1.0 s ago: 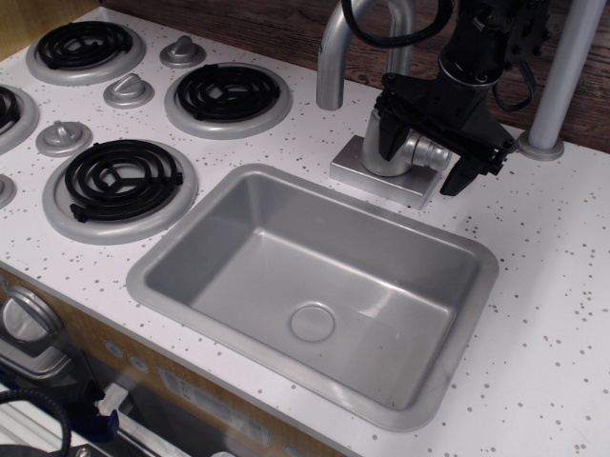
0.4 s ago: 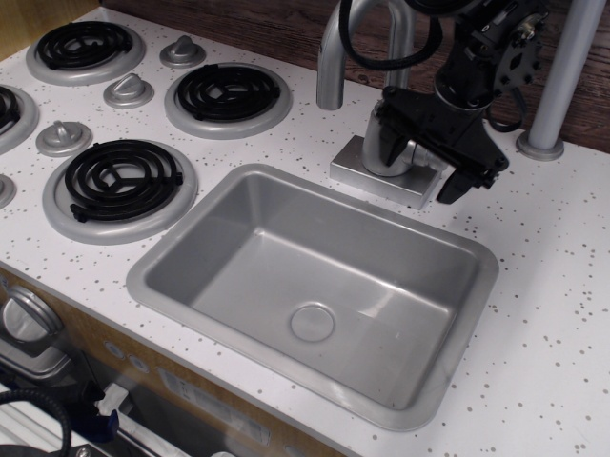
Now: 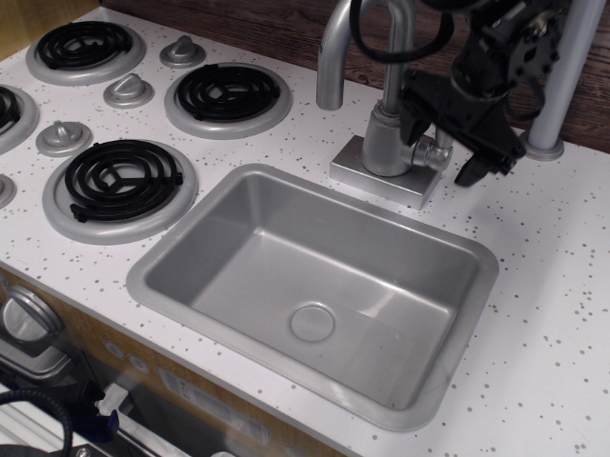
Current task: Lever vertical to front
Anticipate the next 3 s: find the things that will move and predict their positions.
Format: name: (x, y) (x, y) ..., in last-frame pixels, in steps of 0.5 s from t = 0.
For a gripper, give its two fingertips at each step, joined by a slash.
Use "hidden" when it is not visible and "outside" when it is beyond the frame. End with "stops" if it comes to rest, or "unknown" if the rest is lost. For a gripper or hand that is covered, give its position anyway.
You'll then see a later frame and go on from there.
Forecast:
silver faucet lever: (448, 124) (448, 124) (445, 125) (436, 144) (429, 166) (424, 176) (424, 176)
black robot gripper: (408, 144)/(461, 184) (425, 114)/(474, 154) (430, 112)/(460, 134) (413, 142)/(444, 162) (403, 177)/(436, 191) (394, 194)/(431, 210) (372, 197)/(433, 225)

